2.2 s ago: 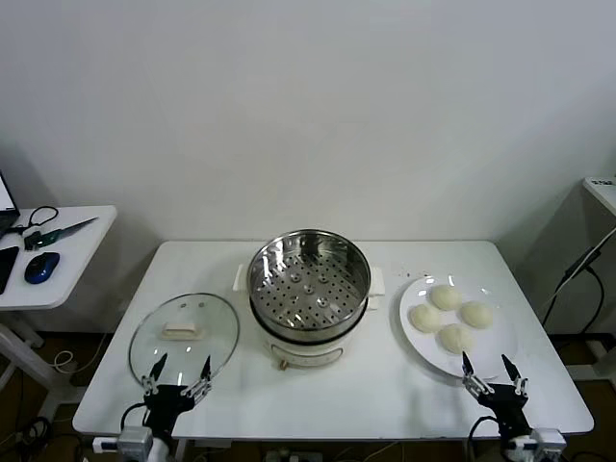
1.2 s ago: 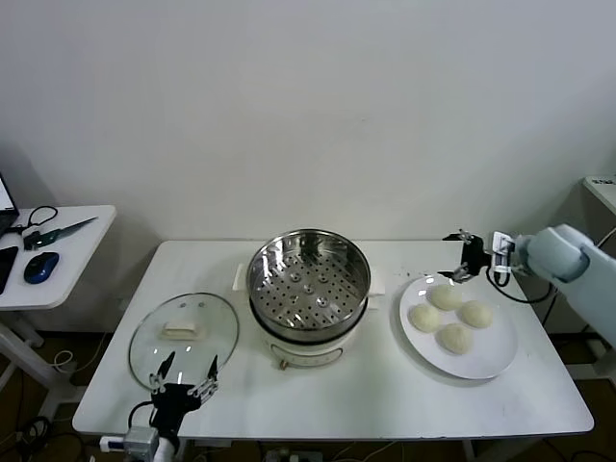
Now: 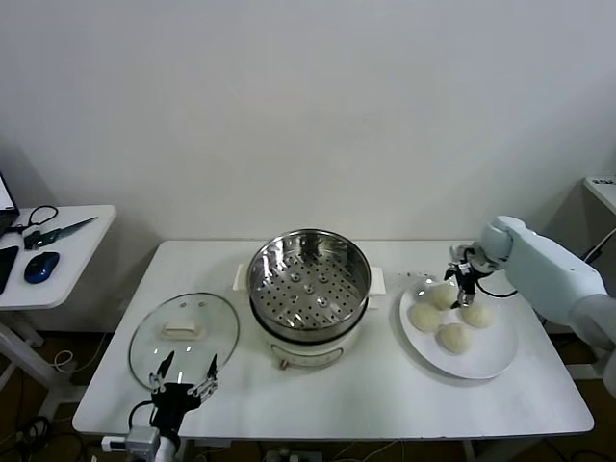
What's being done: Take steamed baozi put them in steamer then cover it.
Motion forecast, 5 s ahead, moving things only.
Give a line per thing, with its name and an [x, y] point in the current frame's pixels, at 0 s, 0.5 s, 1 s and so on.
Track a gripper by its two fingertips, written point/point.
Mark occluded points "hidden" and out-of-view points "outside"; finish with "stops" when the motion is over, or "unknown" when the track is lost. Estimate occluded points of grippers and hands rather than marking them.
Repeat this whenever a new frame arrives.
white baozi: [445, 297] [403, 275] [361, 253] [327, 238] [320, 247] [313, 256] [309, 262] stops
robot's right gripper: [447, 284]/[452, 311] [435, 269]/[440, 291] [344, 205]/[367, 223] [312, 246]/[339, 251] [302, 258]/[327, 262] [296, 250]/[329, 258] [366, 222]/[401, 240] [441, 261]/[459, 294] [439, 292]/[446, 324] [427, 301]/[430, 331] [425, 300]/[427, 325]

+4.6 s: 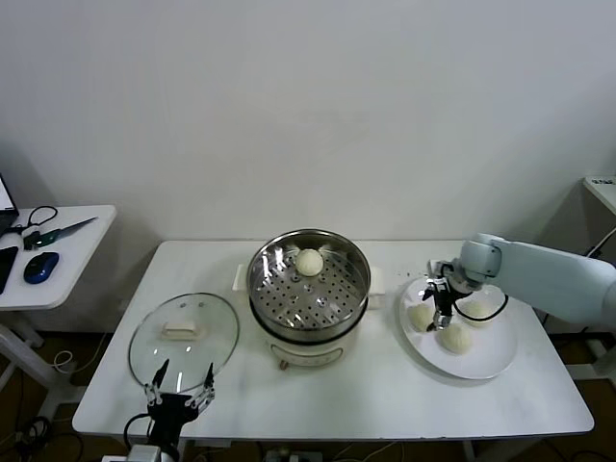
white baozi: [423, 317] [421, 313] [398, 238] [320, 258] [282, 274] [274, 282] stops
white baozi: [455, 338] [455, 338] [455, 338] [455, 338] [455, 338] [455, 338] [455, 338] [455, 338] [455, 338] [449, 328] [416, 286]
robot's right gripper: [427, 302]/[429, 331] [423, 293]/[426, 318] [374, 216]/[379, 244] [294, 247]/[300, 276] [277, 266]/[280, 295] [278, 259]/[281, 293] [382, 250]/[389, 284] [452, 299]/[459, 333] [463, 318]/[468, 352] [454, 324]/[458, 352] [444, 287]/[452, 313]

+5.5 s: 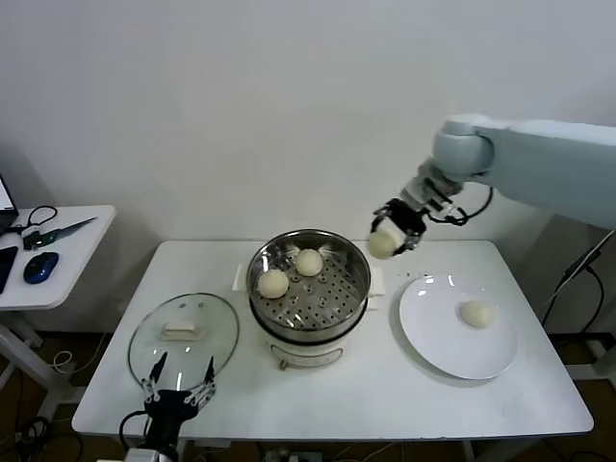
white baozi: [383, 244] [344, 279] [304, 314] stops
white baozi: [476, 314] [476, 314] [476, 314] [476, 314] [476, 314] [476, 314] [476, 314] [465, 293] [450, 268] [385, 238] [340, 263]
robot's right gripper: [356, 241]/[381, 262] [299, 291]/[330, 300] [290, 310]/[323, 316] [304, 281]/[342, 292] [424, 243]/[451, 272] [485, 277]/[500, 309] [485, 294]/[493, 326] [480, 302]/[486, 329] [468, 280]/[472, 305] [382, 218]/[387, 246] [339, 254]/[345, 282]

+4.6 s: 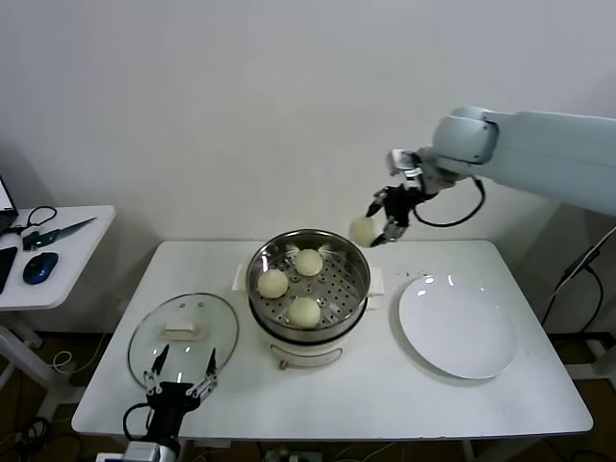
white baozi: [365, 231] [334, 270] [336, 286] stops
robot's left gripper: [169, 344]/[214, 348] [162, 344]/[207, 346] [162, 343]/[207, 346] [161, 340]/[206, 344] [157, 328]/[203, 333] [162, 317]/[208, 324] [141, 307]/[186, 320] [153, 315]/[173, 334] [166, 325]/[176, 345] [171, 310]/[178, 328] [173, 312]/[177, 323]
robot's right gripper: [366, 222]/[372, 251] [339, 260]/[344, 288] [339, 270]/[344, 300] [340, 246]/[344, 280] [384, 177]/[367, 208] [439, 194]/[410, 216] [499, 278]/[463, 286] [507, 335]/[469, 338] [512, 356]/[472, 356] [516, 368]/[475, 368] [512, 370]/[472, 369]

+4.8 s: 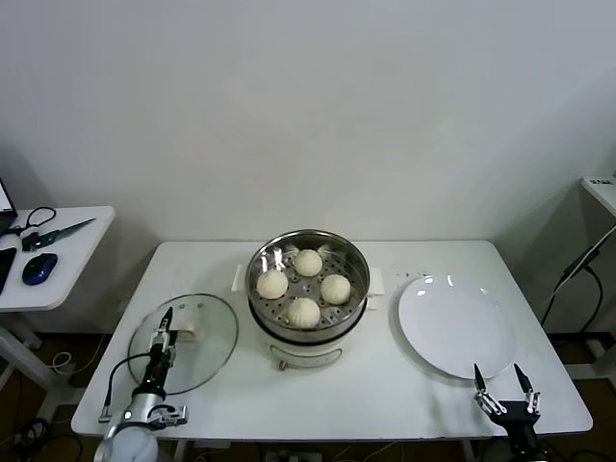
glass lid with white handle: [184, 343] [181, 343] [171, 319] [175, 269] [237, 253] [277, 261] [309, 272] [307, 276] stops
robot's left gripper: [171, 308]/[177, 324] [174, 316]/[175, 321] [164, 299]/[165, 301] [149, 238]/[151, 240] [218, 218]/[220, 220] [283, 235]/[284, 238] [298, 241]/[299, 243] [298, 246]/[298, 248] [300, 247]/[301, 250] [299, 247]/[299, 251] [299, 244]/[303, 264]
robot's right gripper: [514, 370]/[474, 370] [510, 370]/[470, 369] [510, 368]/[470, 368] [508, 365]/[467, 365] [505, 361]/[465, 362] [508, 360]/[468, 360] [508, 363]/[468, 363] [508, 363]/[467, 362] [507, 364]/[466, 364] [506, 364]/[466, 364] [499, 362]/[460, 363]

